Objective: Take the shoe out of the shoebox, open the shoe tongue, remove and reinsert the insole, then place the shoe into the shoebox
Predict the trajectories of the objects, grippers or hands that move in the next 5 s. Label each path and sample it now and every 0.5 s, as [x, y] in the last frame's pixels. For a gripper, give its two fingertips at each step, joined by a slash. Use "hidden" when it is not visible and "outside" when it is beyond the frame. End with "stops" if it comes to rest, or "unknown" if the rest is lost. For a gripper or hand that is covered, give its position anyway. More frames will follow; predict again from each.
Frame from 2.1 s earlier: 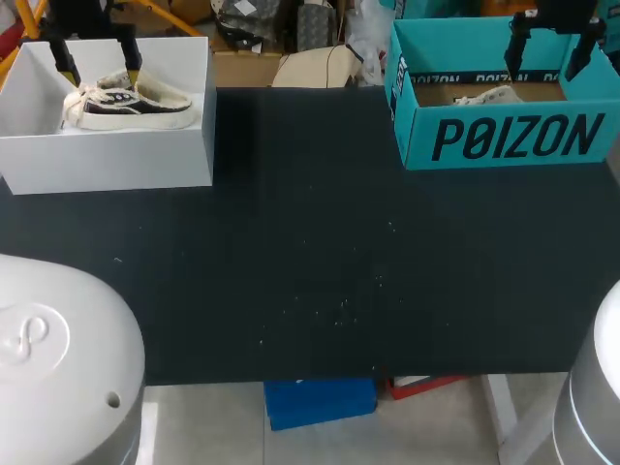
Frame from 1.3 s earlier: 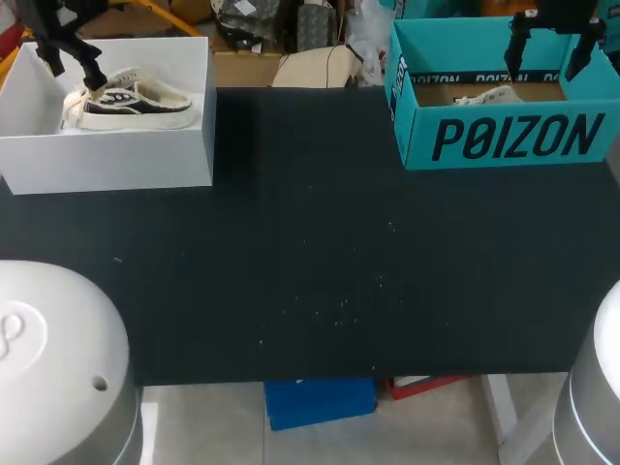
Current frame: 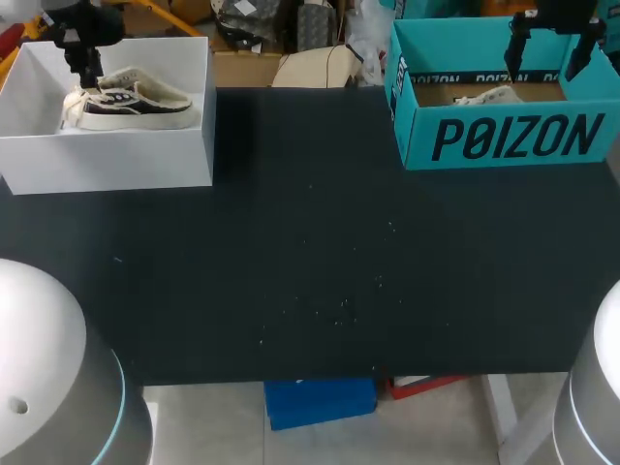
black and white canvas sneaker: [130, 102] [130, 102] [130, 102] [130, 102] [121, 94] [114, 68] [182, 74] [262, 139] [298, 202] [304, 221] [303, 225]
robot's left gripper: [100, 79]/[99, 94] [125, 88]/[122, 100] [128, 106]/[126, 115] [133, 120]/[132, 125] [126, 104]/[126, 105] [120, 74]/[120, 75] [181, 72]/[181, 73] [282, 156]/[282, 157] [313, 217]/[313, 219] [310, 244]/[310, 251] [312, 207]/[313, 246]

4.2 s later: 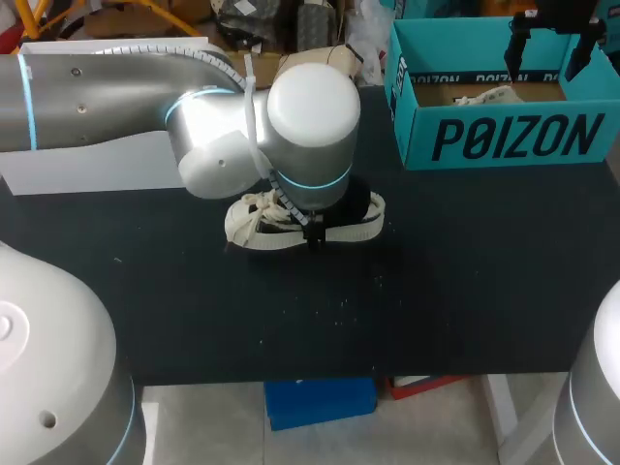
robot's left gripper: [314, 231]/[314, 232] [314, 233]/[315, 253] [295, 188]/[297, 232] [242, 173]/[240, 214] [219, 175]/[215, 216] stops
robot's right gripper: [514, 80]/[563, 79] [514, 80]/[563, 79] [514, 80]/[563, 79] [514, 80]/[563, 79] [514, 80]/[563, 79] [471, 100]/[516, 91] [461, 124]/[492, 97] [398, 160]/[410, 121] [414, 164]/[400, 123] [407, 207]/[393, 163] [389, 234]/[383, 191]

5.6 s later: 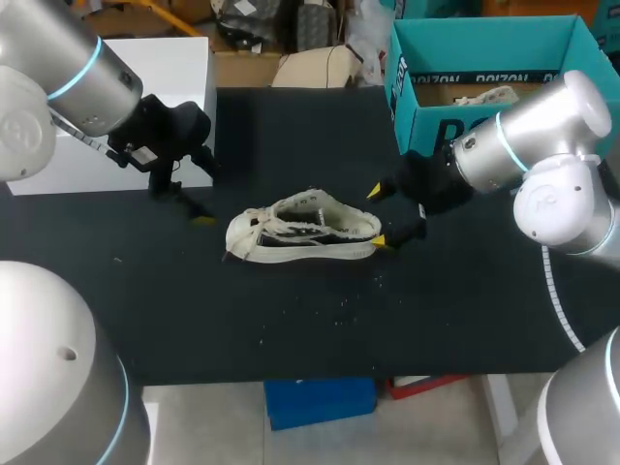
robot's left gripper: [218, 176]/[214, 217] [218, 176]/[214, 217] [218, 176]/[214, 217] [218, 176]/[214, 217] [212, 180]/[208, 220] [212, 168]/[223, 207] [216, 168]/[235, 205] [216, 181]/[255, 204] [222, 195]/[271, 202] [265, 197]/[313, 206] [286, 211]/[331, 225]
robot's right gripper: [371, 244]/[369, 205] [359, 251]/[359, 215] [351, 258]/[352, 222] [347, 255]/[348, 222] stops

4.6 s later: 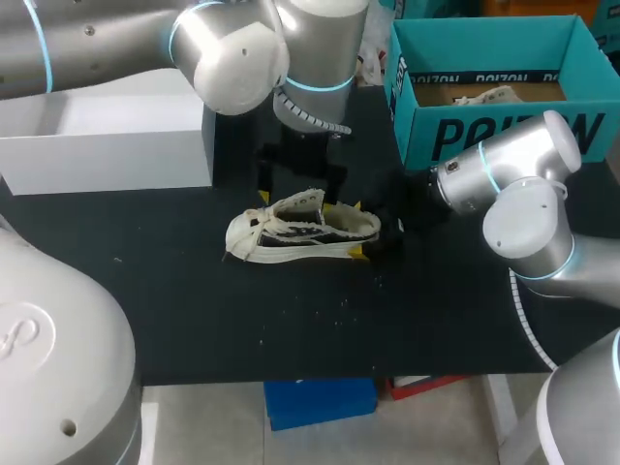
robot's left gripper: [270, 199]/[318, 209] [286, 212]/[331, 226] [289, 214]/[314, 225] [301, 212]/[302, 213] [268, 204]/[269, 205] [233, 208]/[249, 212] [196, 213]/[243, 222] [220, 194]/[255, 206] [271, 197]/[272, 198] [274, 198]/[274, 198] [299, 196]/[299, 196]

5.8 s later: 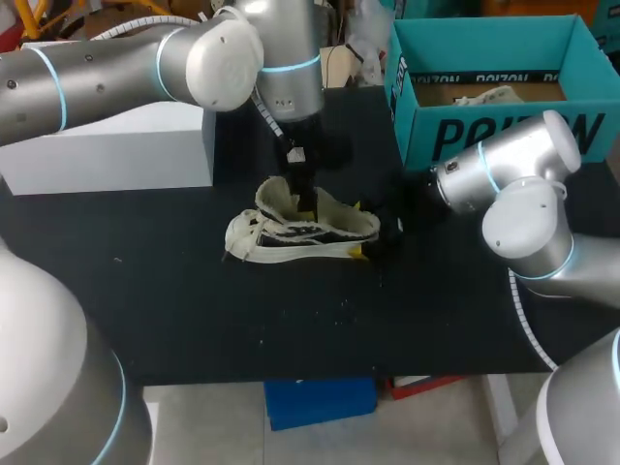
robot's left gripper: [313, 223]/[313, 223] [319, 241]/[319, 241] [323, 247]/[323, 247] [323, 249]/[323, 249] [323, 248]/[323, 249] [324, 243]/[322, 251] [319, 243]/[317, 252] [311, 241]/[310, 251] [308, 231]/[307, 244] [308, 241]/[308, 244] [307, 237]/[307, 239]

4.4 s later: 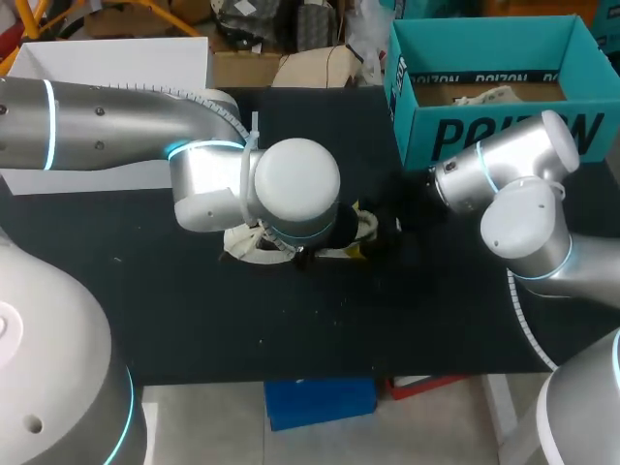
blue insole: hidden hidden [313, 224] [314, 220] [319, 222] [321, 220] [320, 217] [333, 194] [352, 165] [350, 165] [352, 158]
robot's left gripper: [308, 238]/[307, 245] [307, 237]/[307, 240] [305, 218]/[305, 220] [312, 223]/[311, 225] [330, 216]/[327, 228] [351, 211]/[349, 222] [349, 218]/[348, 221] [360, 191]/[360, 195] [374, 145]/[373, 149] stops

